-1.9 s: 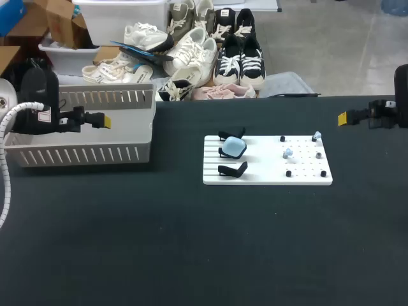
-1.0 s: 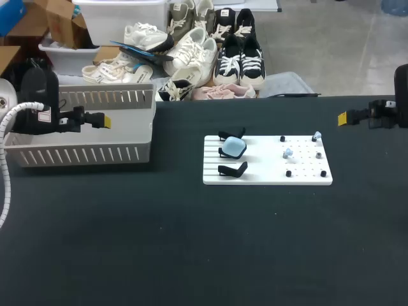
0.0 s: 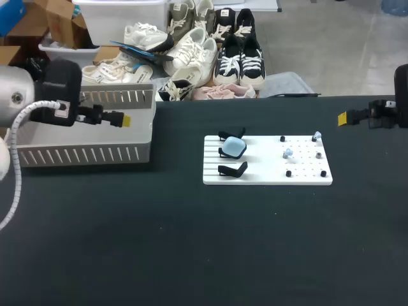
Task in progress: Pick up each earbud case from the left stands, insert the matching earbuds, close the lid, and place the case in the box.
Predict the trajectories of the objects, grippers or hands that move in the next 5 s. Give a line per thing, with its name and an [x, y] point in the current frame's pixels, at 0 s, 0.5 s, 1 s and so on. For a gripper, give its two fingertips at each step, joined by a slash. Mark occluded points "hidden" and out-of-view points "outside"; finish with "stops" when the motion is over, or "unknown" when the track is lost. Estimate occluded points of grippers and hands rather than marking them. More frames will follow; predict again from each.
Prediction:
robot's left gripper: [99, 118]/[126, 122] [150, 101]/[168, 119] [192, 106]/[199, 129] [213, 122]/[215, 148] [218, 128]/[223, 155] [212, 130]/[218, 155] [213, 126]/[217, 150] [219, 128]/[223, 152] [224, 135]/[230, 158] [226, 135]/[231, 159] [229, 140]/[232, 157]

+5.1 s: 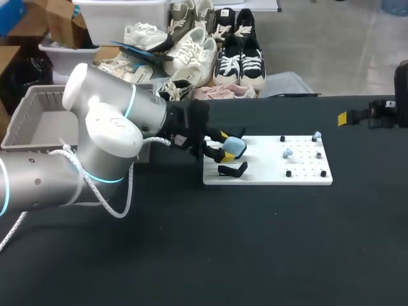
light blue earbud case: [233, 147] [234, 147] [234, 146] [234, 144] [233, 138] [242, 133] [263, 125] [284, 120] [293, 115] [294, 119] [288, 121]
robot's left gripper: [229, 142]/[232, 158] [230, 144]/[232, 155] [229, 145]/[231, 153] [230, 146]/[232, 153] [230, 140]/[231, 147] [232, 134]/[234, 140] [259, 123]/[261, 130] [278, 120]/[281, 127] [287, 115]/[290, 123] [289, 119]/[291, 127] [290, 125]/[292, 133]
robot's right gripper: [341, 121]/[369, 123] [341, 121]/[369, 123] [341, 121]/[369, 123] [341, 121]/[369, 123] [341, 121]/[369, 123] [341, 121]/[369, 123] [338, 124]/[366, 125] [310, 127]/[337, 124] [300, 126]/[326, 123] [300, 126]/[325, 124] [303, 124]/[328, 122]

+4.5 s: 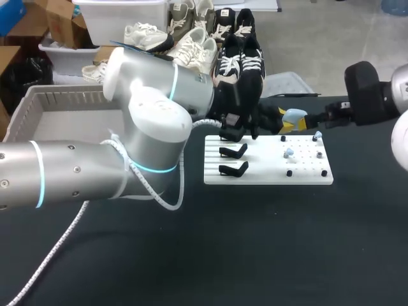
light blue earbud case: [294, 119] [288, 121] [282, 123] [275, 124] [266, 125] [261, 126] [261, 129] stops
robot's left gripper: [289, 119]/[291, 127] [290, 125]/[292, 133] [285, 124]/[287, 132] [270, 126]/[272, 134] [258, 127]/[259, 135] [258, 127]/[259, 135] [258, 131]/[260, 139] stops
robot's right gripper: [300, 126]/[325, 124] [303, 124]/[328, 122] [310, 113]/[336, 110] [315, 117]/[344, 116] [315, 123]/[345, 124] [317, 125]/[348, 127] [315, 123]/[346, 124] [315, 122]/[346, 123] [320, 125]/[352, 123] [323, 132]/[354, 120] [316, 137]/[343, 121]

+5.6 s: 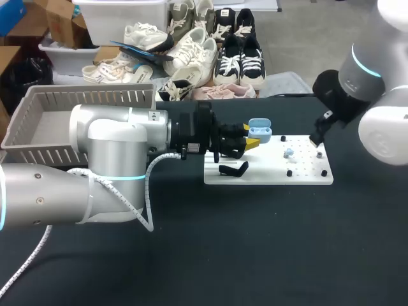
robot's right gripper: [316, 143]/[340, 125] [313, 140]/[336, 124] [309, 143]/[333, 127] [311, 142]/[332, 129] [316, 139]/[329, 131] [315, 139]/[327, 132] [314, 140]/[325, 134] [314, 139]/[323, 134] [316, 139]/[324, 135] [318, 138]/[322, 136] [319, 135]/[323, 133]

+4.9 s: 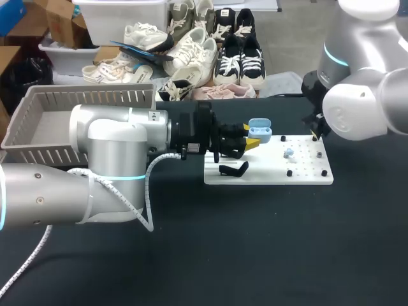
light blue earbud: hidden hidden hidden hidden hidden hidden [318, 124] [297, 116] [272, 119] [261, 122] [260, 123]
robot's right gripper: [318, 136]/[323, 134] [321, 134]/[325, 132] [322, 135]/[326, 133] [323, 136]/[328, 134] [330, 138]/[336, 138] [324, 134]/[331, 135] [317, 124]/[323, 126] [296, 116]/[302, 119] [271, 120]/[277, 122] [261, 123]/[267, 125] [259, 126]/[266, 127]

